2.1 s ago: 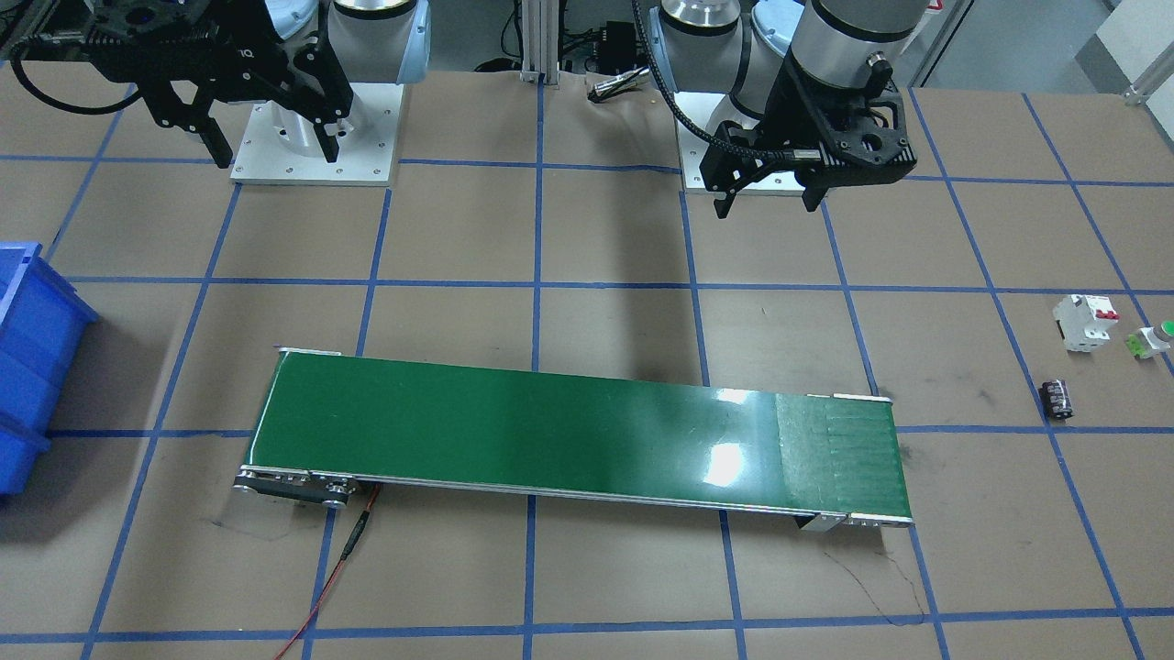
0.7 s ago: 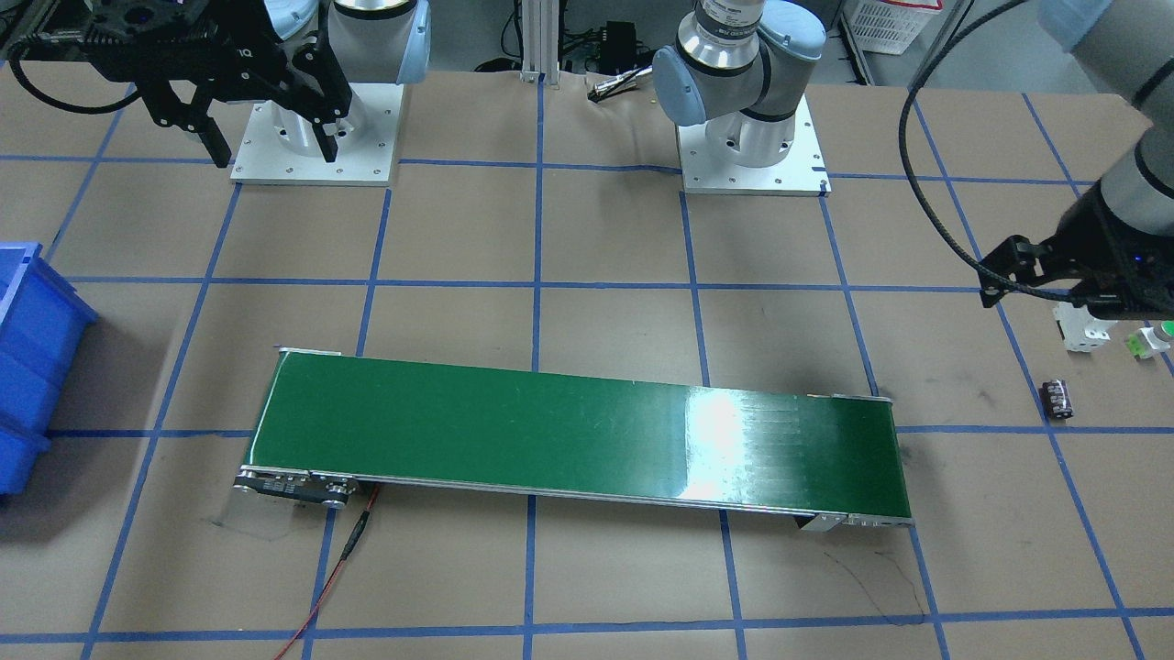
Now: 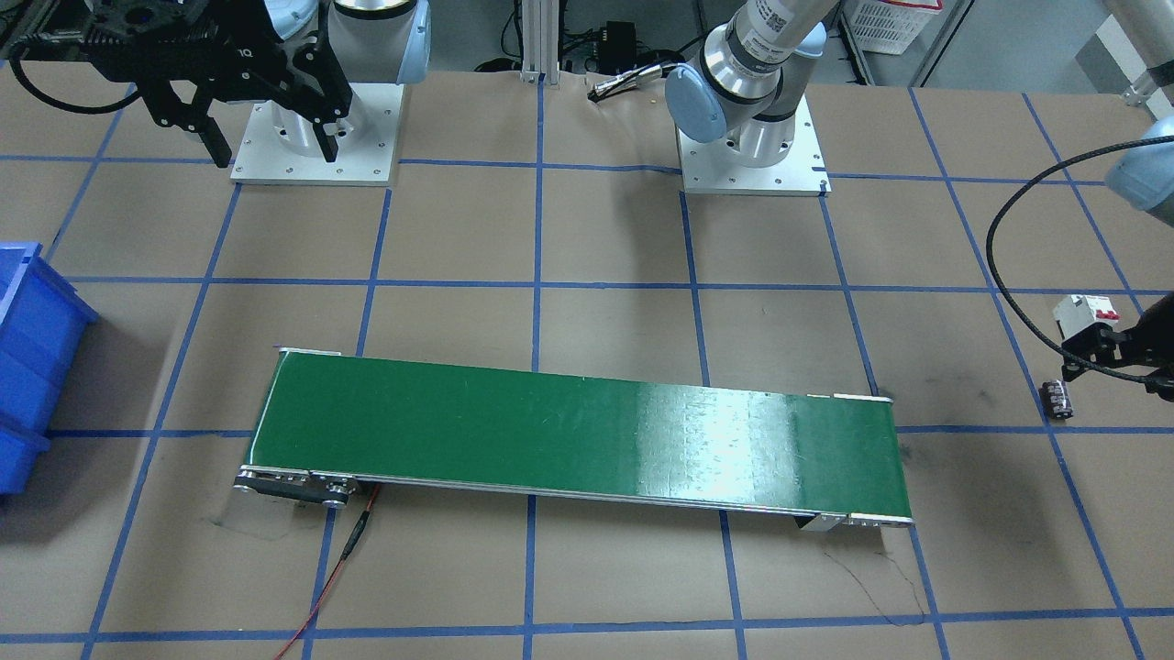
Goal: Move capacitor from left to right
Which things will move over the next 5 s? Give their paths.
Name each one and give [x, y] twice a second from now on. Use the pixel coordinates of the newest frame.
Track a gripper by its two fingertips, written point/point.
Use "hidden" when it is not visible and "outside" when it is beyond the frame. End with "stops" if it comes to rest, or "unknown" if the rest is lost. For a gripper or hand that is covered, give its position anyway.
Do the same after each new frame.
black cylindrical capacitor: [1055, 398] [1055, 398] [1055, 398] [1055, 398] [1055, 398] [1055, 398] [1058, 398] [1045, 396] [1020, 393] [980, 394] [868, 417]
robot's left gripper: [1142, 389]/[1067, 380] [1130, 407]/[1063, 398] [1104, 417]/[1042, 408] [1094, 419]/[1034, 409] [1089, 418]/[1032, 409] [1077, 410]/[1029, 402] [1069, 408]/[1037, 403] [1069, 403]/[1047, 399] [1075, 387]/[1051, 384] [987, 393]/[961, 392] [876, 414]/[850, 413]

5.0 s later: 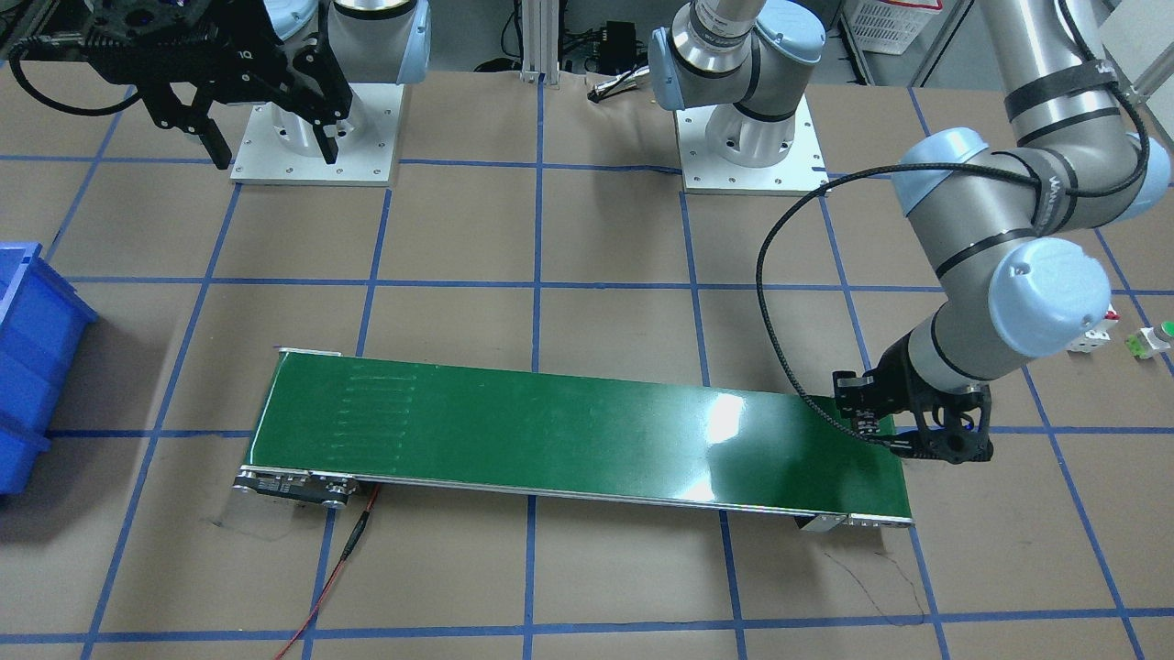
black cylindrical capacitor: [862, 418] [836, 436] [811, 453] [811, 459] [808, 464] [768, 462] [733, 459] [706, 457] [679, 455] [642, 452] [601, 448]
robot's left gripper: [872, 415]/[847, 414] [826, 439]/[800, 438] [821, 452]/[795, 450] [826, 467]/[801, 465] [827, 468]/[801, 467] [833, 465]/[798, 464] [825, 423]/[764, 424] [812, 317]/[730, 318] [828, 250]/[740, 250] [835, 241]/[745, 240] [840, 258]/[749, 257]
robot's right gripper: [330, 160]/[232, 165] [330, 159]/[232, 165] [331, 160]/[233, 166] [331, 160]/[233, 166] [331, 161]/[233, 167] [331, 161]/[233, 167] [335, 175]/[238, 181] [351, 289]/[262, 297] [370, 377]/[289, 384] [389, 387]/[316, 398] [392, 394]/[327, 409]

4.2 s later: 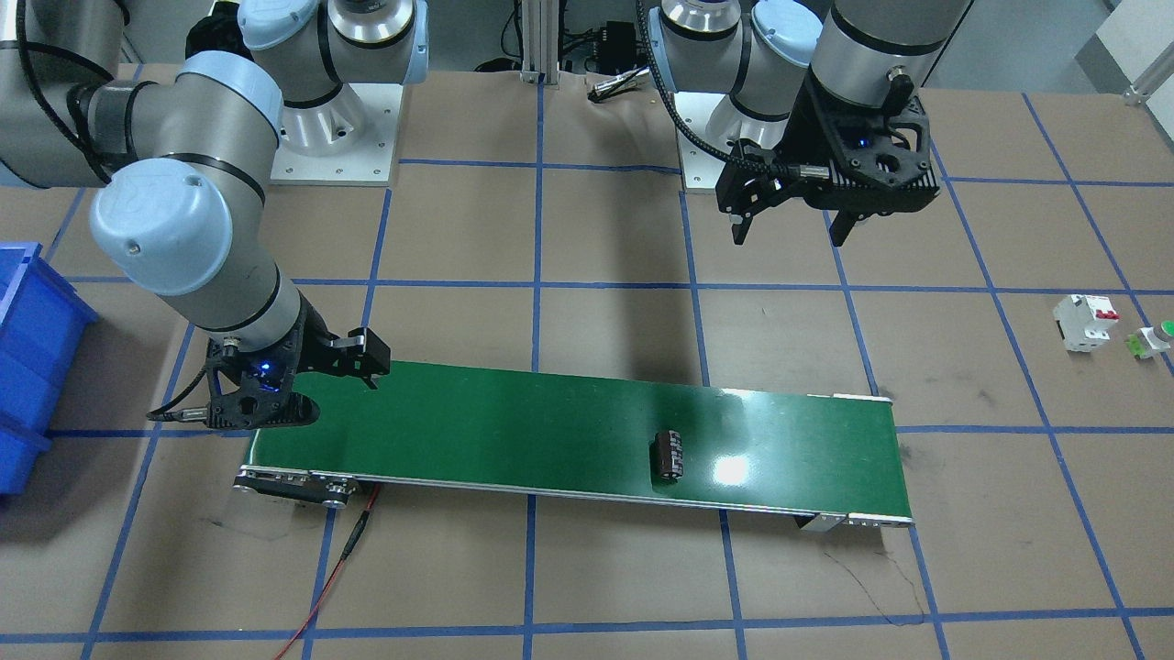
black cylindrical capacitor: [670, 455] [628, 451] [587, 447] [546, 443] [508, 441] [470, 438] [432, 436] [393, 436] hidden hidden hidden
robot's right gripper: [374, 380]/[294, 387] [388, 388]/[318, 403] [395, 397]/[331, 412] [394, 406]/[331, 416] [393, 413]/[331, 419] [398, 416]/[336, 418] [426, 421]/[363, 418] [432, 425]/[374, 423] [376, 424]/[350, 425] [219, 403]/[188, 405] outside

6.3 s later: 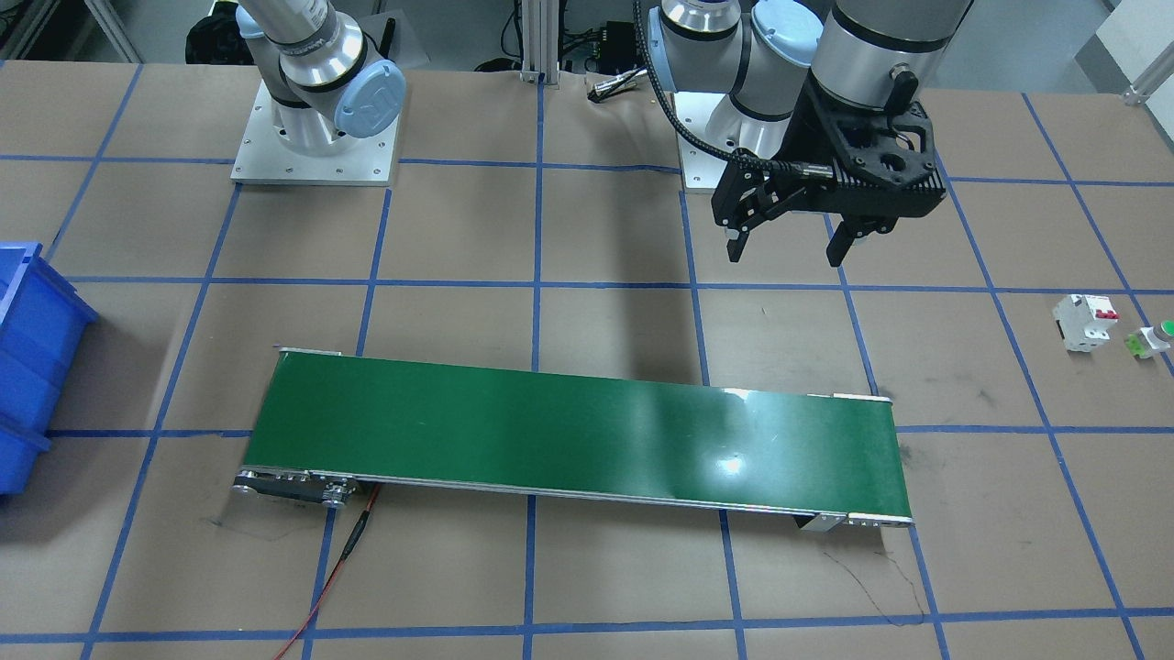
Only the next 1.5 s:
robot's right gripper: outside [18, 261]/outside [263, 204]/[158, 224] [395, 183]/[298, 195]

